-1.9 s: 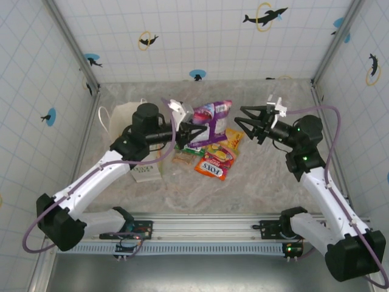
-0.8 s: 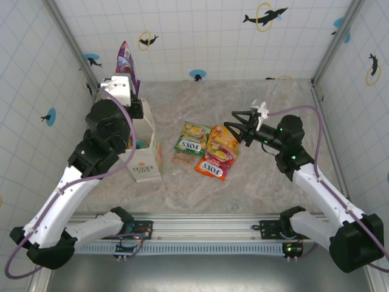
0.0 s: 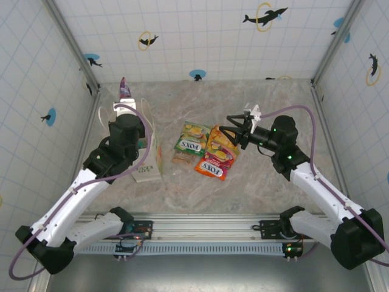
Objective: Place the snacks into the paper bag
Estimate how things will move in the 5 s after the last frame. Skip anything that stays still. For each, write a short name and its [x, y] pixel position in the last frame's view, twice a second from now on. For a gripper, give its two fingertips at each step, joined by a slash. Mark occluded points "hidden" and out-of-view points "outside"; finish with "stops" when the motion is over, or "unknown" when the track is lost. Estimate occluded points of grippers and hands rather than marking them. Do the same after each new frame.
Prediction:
purple snack bag: [126, 105] [134, 133] [135, 139] [135, 139] hidden hidden hidden hidden hidden hidden hidden
red Fox's candy bag: [216, 160] [216, 160] [216, 160] [216, 160] [216, 160] [216, 160] [216, 160] [216, 160] [220, 159] [229, 143] [229, 130]
robot's left gripper: [125, 112]/[129, 112] [124, 112]/[136, 111] [133, 98]/[148, 98] [175, 104]/[187, 111] [193, 124]/[202, 132] [197, 126]/[206, 133] [198, 126]/[207, 134] [198, 126]/[207, 133] [197, 124]/[207, 132] [197, 125]/[207, 133] [202, 128]/[210, 138]
robot's right gripper: [220, 127]/[227, 118] [219, 129]/[226, 119] [218, 130]/[225, 122] [221, 140]/[230, 137] [231, 161]/[238, 164] [229, 164]/[235, 168] [226, 160]/[232, 164] [225, 159]/[229, 162] [228, 158]/[229, 159] [237, 146]/[238, 145] [241, 130]/[241, 128]

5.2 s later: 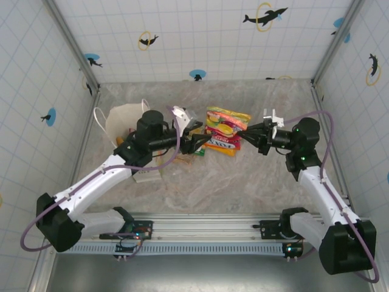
red Fox's candy bag: [226, 128] [220, 135] [200, 116] [178, 90] [156, 65] [141, 74] [129, 92] [130, 119] [133, 132] [134, 135] [135, 137]
robot's left gripper: [203, 125]/[211, 137] [210, 134]/[213, 142] [210, 133]/[212, 136] [194, 107]/[197, 109] [156, 68]/[160, 68] [124, 85]/[128, 85] [124, 102]/[128, 102] [131, 113]/[134, 112] [122, 104]/[136, 102] [152, 90]/[168, 93] [191, 104]/[202, 111]
robot's right gripper: [238, 132]/[238, 130] [232, 134]/[232, 133] [232, 131]/[233, 127] [233, 133]/[238, 126] [222, 141]/[226, 134] [219, 145]/[223, 138] [217, 146]/[220, 140] [217, 147]/[220, 140] [217, 148]/[221, 141] [219, 140]/[225, 136] [235, 139]/[241, 142]

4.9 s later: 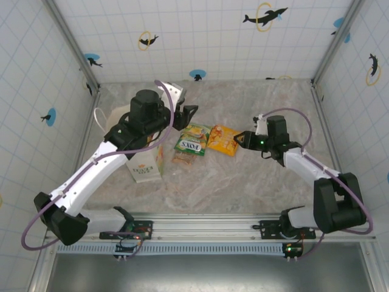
orange snack bag: [225, 140] [225, 140] [225, 140] [224, 139] [226, 136] [226, 131] [227, 126] [227, 124] [222, 124] [199, 108] [176, 91]
robot's left gripper: [185, 100]/[197, 107] [201, 112]/[211, 119] [203, 112]/[213, 119] [206, 113]/[216, 119] [206, 114]/[215, 119] [203, 117]/[212, 124] [201, 123]/[210, 131] [209, 125]/[215, 134] [217, 129]/[218, 133] [214, 128]/[214, 128] [185, 104]/[185, 104]
robot's right gripper: [234, 138]/[241, 139] [234, 142]/[241, 146] [233, 138]/[239, 143] [232, 136]/[235, 139] [234, 134]/[235, 134] [240, 128]/[240, 128] [241, 121]/[241, 121] [240, 122]/[240, 122] [240, 124]/[240, 124] [240, 126]/[242, 121] [234, 131]/[239, 124]

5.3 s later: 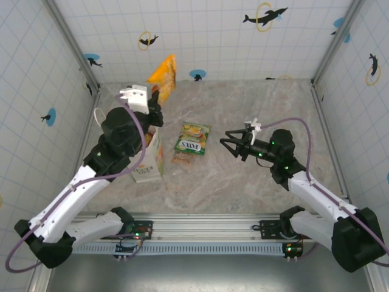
orange snack bag: [162, 81] [134, 80] [130, 98] [139, 121] [143, 131] [143, 133] hidden hidden hidden hidden hidden
robot's left gripper: [158, 92]/[158, 92] [128, 90]/[128, 90] [130, 112]/[130, 112] [128, 117]/[134, 116] [130, 108]/[141, 106] [164, 98]/[178, 101] [179, 108]/[191, 111] [190, 114]/[201, 117] [193, 119]/[203, 120] stops
robot's right gripper: [221, 139]/[226, 133] [214, 142]/[219, 135] [213, 143]/[218, 136] [213, 144]/[217, 138] [212, 145]/[217, 139] [207, 142]/[213, 138] [204, 135]/[212, 136] [206, 130]/[214, 132] [202, 127]/[209, 130] [202, 125]/[206, 127] [209, 126]/[209, 126]

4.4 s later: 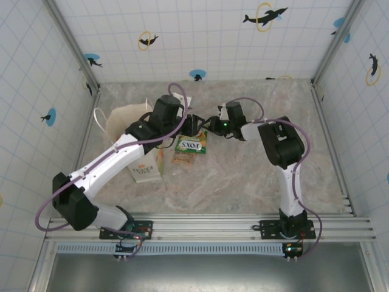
green Fox's candy bag: [192, 137] [197, 136] [209, 131] [227, 128] [231, 138] [233, 149] [228, 152] [226, 152] [226, 151] [212, 132] [190, 101]
robot's left gripper: [194, 120]/[204, 122] [194, 120]/[204, 122] [193, 118]/[203, 120] [200, 120]/[208, 127] [210, 133]/[216, 146] [217, 135]/[221, 150] [215, 135]/[219, 152] [213, 133]/[218, 151] [218, 148]/[219, 152] [212, 139]/[213, 141] [184, 104]/[185, 104]
robot's right gripper: [202, 125]/[207, 127] [207, 127]/[208, 127] [216, 114]/[216, 114] [230, 118]/[230, 118] [233, 133]/[233, 132] [230, 140]/[230, 140] [229, 141]/[229, 141] [228, 143]/[228, 143] [228, 142]/[228, 142] [232, 136]/[236, 127] [225, 135]/[231, 127]

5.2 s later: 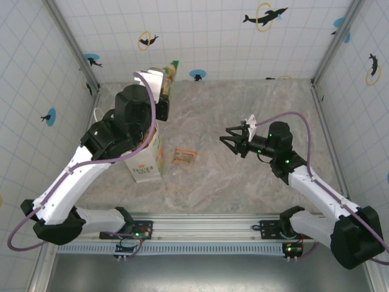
green Fox's candy bag: [165, 82] [135, 80] [126, 81] hidden hidden hidden hidden hidden hidden hidden hidden
robot's left gripper: [160, 88]/[162, 89] [129, 88]/[131, 88] [127, 99]/[129, 99] [129, 118]/[131, 118] [120, 125]/[122, 125] [116, 125]/[125, 123] [127, 114]/[139, 111] [160, 108]/[171, 108] [168, 111]/[179, 111] stops
robot's right gripper: [220, 138]/[226, 130] [215, 142]/[221, 135] [213, 145]/[218, 137] [212, 146]/[217, 139] [211, 148]/[216, 141] [212, 147]/[217, 140] [213, 147]/[218, 139] [204, 150]/[211, 145] [205, 163]/[210, 153] [199, 167]/[200, 155] [192, 166]/[193, 154]

